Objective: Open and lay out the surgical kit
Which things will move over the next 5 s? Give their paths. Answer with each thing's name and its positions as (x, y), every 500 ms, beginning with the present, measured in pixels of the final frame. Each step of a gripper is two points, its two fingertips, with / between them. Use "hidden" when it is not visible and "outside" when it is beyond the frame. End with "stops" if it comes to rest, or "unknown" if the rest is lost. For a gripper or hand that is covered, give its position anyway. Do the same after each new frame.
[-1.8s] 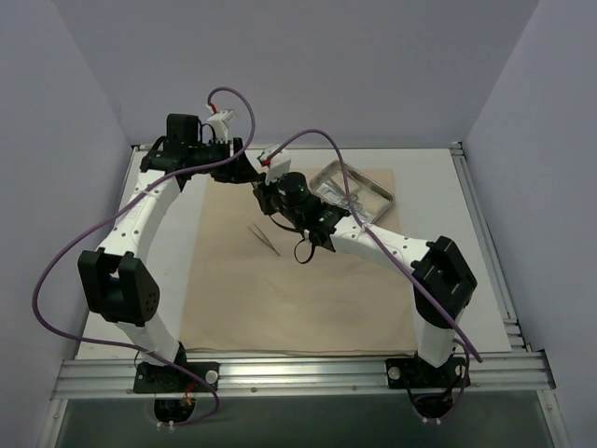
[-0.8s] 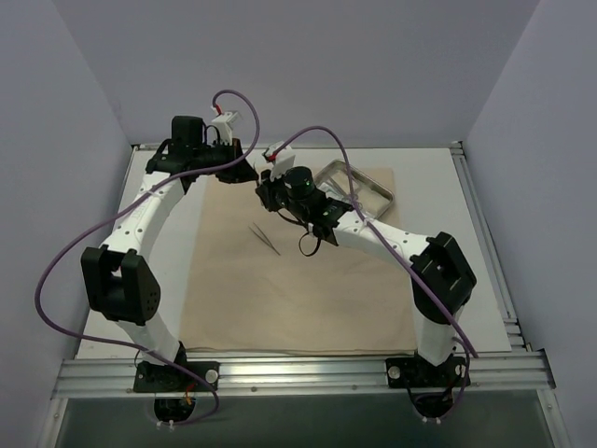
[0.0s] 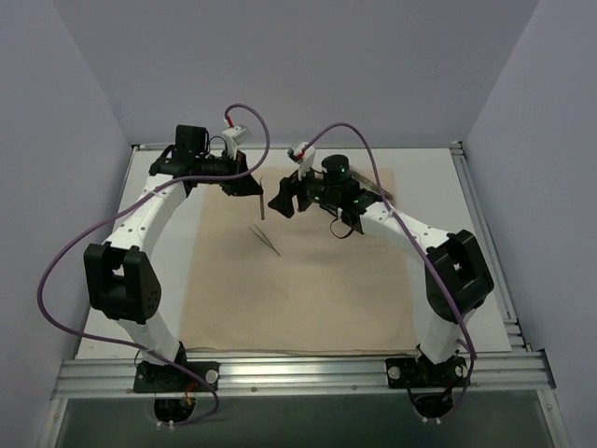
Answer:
medium steel tweezers: (262, 199) (265, 203) (266, 203) (288, 193) hidden hidden (285, 229) (285, 229) (282, 230) (279, 231) (277, 232)
robot's left gripper: (263, 190)/(263, 190) (266, 195)/(266, 195) (266, 195)/(266, 195) (225, 189)/(245, 196) (194, 191)/(218, 193) stops
robot's right gripper: (268, 204)/(281, 191) (261, 206)/(266, 199) (262, 204)/(263, 203) (284, 194)/(286, 193) (286, 225)/(287, 224) (288, 231)/(290, 229) (282, 233)/(284, 231) (281, 233)/(286, 229) (280, 232)/(282, 230) (277, 233)/(279, 231) (274, 234)/(276, 232)

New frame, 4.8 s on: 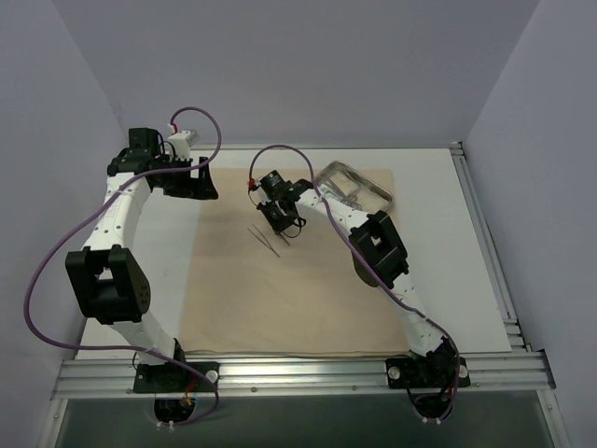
short steel tweezers: (352, 179) (352, 179) (352, 179) (352, 179) (352, 179) (352, 179) (352, 179) (338, 178) (311, 176) (283, 174) (266, 182)
robot's left gripper: (194, 192)/(217, 195) (194, 192)/(217, 195) (193, 194)/(217, 196) (190, 191)/(214, 194) (190, 192)/(214, 194) (191, 195)/(215, 196) (191, 195)/(215, 196) (191, 195)/(215, 196) (192, 194)/(215, 196) (217, 181)/(237, 188) (234, 173)/(250, 185)
robot's right gripper: (275, 233)/(277, 232) (272, 235)/(278, 231) (273, 229)/(282, 223) (346, 146)/(350, 144) (354, 174)/(359, 172) (350, 175)/(355, 173) (349, 178)/(354, 176) (348, 179)/(351, 178) (350, 160)/(353, 159) (277, 175)/(280, 173) (262, 184)/(264, 182)

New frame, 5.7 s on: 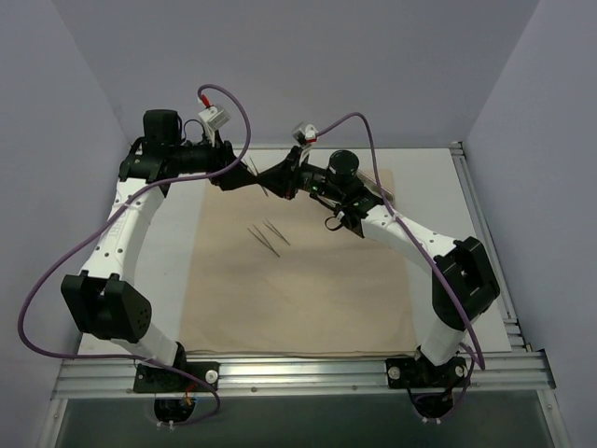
short steel tweezers: (258, 177) (257, 176) (257, 178) (254, 180) (244, 176) (243, 175) (243, 175) hidden (284, 194) hidden (287, 226)
robot's left gripper: (248, 167)/(258, 179) (253, 168)/(258, 175) (253, 167)/(258, 172) (257, 170)/(257, 170) (249, 171)/(249, 171) (248, 170)/(248, 170) (248, 170)/(248, 170) (231, 172)/(252, 173) (187, 164)/(212, 164) (189, 170)/(213, 170) (189, 170)/(213, 171)
robot's right gripper: (254, 179)/(256, 177) (254, 178)/(255, 176) (253, 181)/(255, 178) (250, 183)/(252, 181) (246, 193)/(258, 184) (245, 191)/(255, 183) (245, 187)/(247, 185) (268, 181)/(270, 180) (287, 223)/(289, 221) (290, 228)/(292, 227) (289, 231)/(292, 229)

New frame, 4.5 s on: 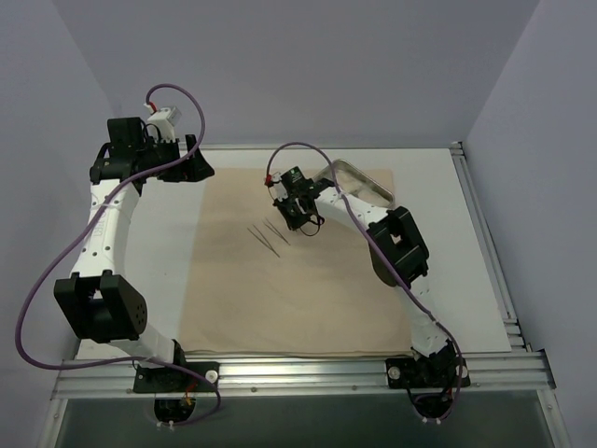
robot's left gripper: (189, 170)/(213, 170) (189, 170)/(213, 171) (190, 171)/(214, 171) (190, 172)/(214, 173) (189, 174)/(214, 175) (181, 181)/(207, 185) (181, 194)/(207, 197) stops
robot's right gripper: (290, 228)/(292, 227) (289, 231)/(292, 229) (289, 231)/(292, 229) (288, 232)/(294, 228) (297, 191)/(303, 187) (341, 170)/(346, 168) (338, 188)/(343, 185) (339, 192)/(344, 190) (343, 190)/(345, 189) (345, 180)/(348, 179) (345, 180)/(348, 178)

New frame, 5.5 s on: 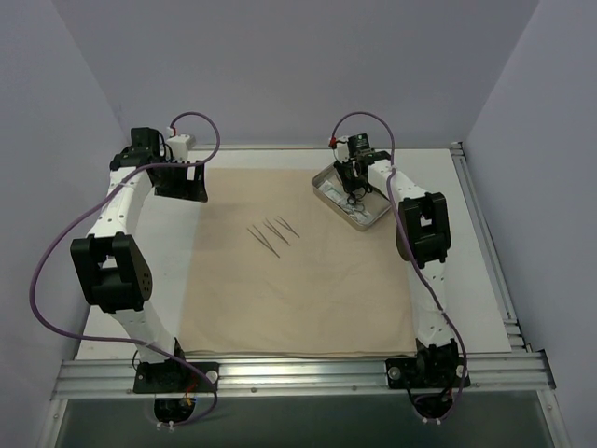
long steel surgical scissors: (348, 189) (348, 189) (349, 187) (352, 182) (315, 200) (266, 253) (282, 273) (302, 286) (306, 285) stops
robot's left gripper: (182, 195)/(207, 198) (183, 195)/(207, 198) (183, 195)/(207, 198) (183, 195)/(208, 199) (182, 195)/(207, 198) (163, 197)/(190, 199) stops
robot's right gripper: (346, 190)/(349, 188) (346, 189)/(349, 188) (347, 188)/(350, 187) (349, 183)/(351, 181) (305, 182)/(308, 180) (263, 256)/(265, 254) (293, 286)/(295, 284) (302, 287)/(304, 284) (303, 286)/(309, 280) (292, 254)/(301, 246) (349, 173)/(354, 171)

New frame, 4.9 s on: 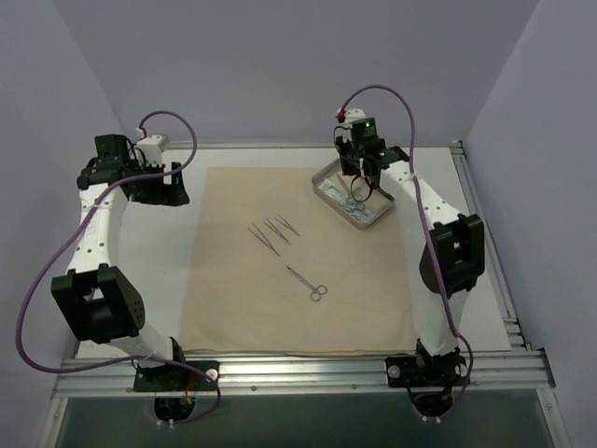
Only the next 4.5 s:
steel surgical scissors: (349, 192) (349, 192) (349, 192) (349, 192) (349, 191) (350, 187) (351, 179) (337, 215) (328, 249) (324, 267)
robot's right gripper: (341, 168)/(347, 167) (346, 187)/(351, 185) (345, 189)/(350, 187) (345, 189)/(351, 187) (345, 192)/(348, 191) (347, 191)/(350, 189) (349, 171)/(353, 169) (322, 241)/(325, 239) (319, 270)/(322, 268) (320, 270)/(323, 267)

